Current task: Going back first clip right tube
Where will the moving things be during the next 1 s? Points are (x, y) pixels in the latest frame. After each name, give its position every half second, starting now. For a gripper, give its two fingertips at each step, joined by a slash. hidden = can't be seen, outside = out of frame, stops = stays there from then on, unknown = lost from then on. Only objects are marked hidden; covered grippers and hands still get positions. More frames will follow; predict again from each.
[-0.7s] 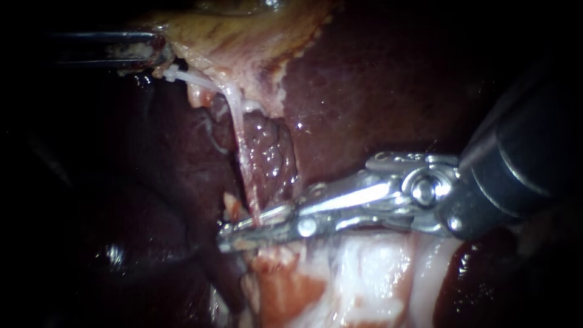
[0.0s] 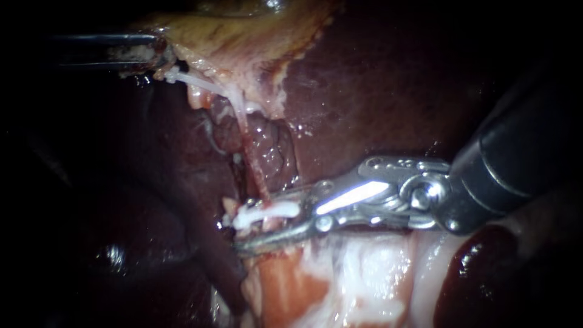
right gripper: (241, 208)/(236, 249) (299, 186)/(291, 235) (366, 165)/(360, 221)

